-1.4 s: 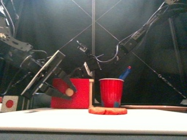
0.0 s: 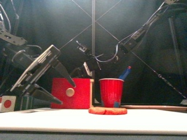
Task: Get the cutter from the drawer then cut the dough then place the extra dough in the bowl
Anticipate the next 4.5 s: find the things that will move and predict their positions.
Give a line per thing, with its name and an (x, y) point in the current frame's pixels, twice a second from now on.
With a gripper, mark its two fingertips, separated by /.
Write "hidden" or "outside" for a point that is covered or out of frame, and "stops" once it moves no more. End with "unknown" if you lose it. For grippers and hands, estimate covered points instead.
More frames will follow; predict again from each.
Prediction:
robot's left gripper: (57, 97)/(72, 80) (55, 73)/(65, 53) (67, 29)/(61, 7) (61, 31)/(58, 19) (57, 34)/(54, 23) (53, 34)/(50, 23) (53, 35)/(50, 24) (52, 37)/(50, 26) (52, 40)/(50, 30) (51, 42)/(50, 32)
robot's right gripper: (68, 79)/(68, 79) (67, 79)/(68, 79) (66, 72)/(66, 72) (75, 61)/(75, 61) (76, 63)/(78, 67) (75, 72)/(78, 75) (74, 77)/(77, 79) (73, 81)/(76, 82) (74, 78)/(75, 79) (74, 53)/(75, 54)

